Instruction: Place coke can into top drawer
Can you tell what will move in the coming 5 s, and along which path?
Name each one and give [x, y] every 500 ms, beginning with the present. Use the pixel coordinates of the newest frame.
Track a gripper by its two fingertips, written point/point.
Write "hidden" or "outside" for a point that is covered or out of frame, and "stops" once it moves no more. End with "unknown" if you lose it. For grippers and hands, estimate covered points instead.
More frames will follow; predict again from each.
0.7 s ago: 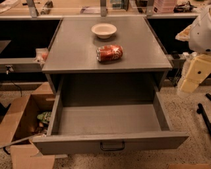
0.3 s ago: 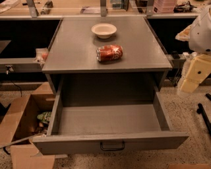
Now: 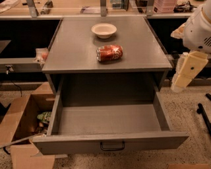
red coke can: [109, 53] [109, 53] [109, 53] [109, 53] [109, 53] [109, 53] [108, 53] [106, 52] [104, 51] [102, 55] [96, 79]
robot gripper with yellow fingers: [176, 90]/[172, 35] [156, 68]/[154, 25] [142, 60]/[144, 23] [133, 57]/[136, 24] [123, 59]/[128, 29] [116, 61]/[120, 36] [112, 61]/[115, 46] [111, 61]/[113, 45] [109, 61]/[112, 44] [107, 65]/[109, 48] [103, 87]/[103, 69]

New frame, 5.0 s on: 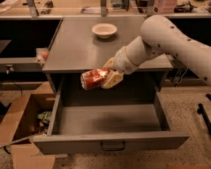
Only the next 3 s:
red coke can: [96, 79] [105, 96] [114, 102] [117, 101] [119, 103] [119, 107] [120, 110]
robot gripper with yellow fingers: [103, 87]/[103, 69] [111, 105]/[112, 88] [119, 111]/[121, 96] [120, 110]/[124, 96] [120, 111]/[127, 95] [120, 113]/[128, 92] [119, 116]/[130, 89]

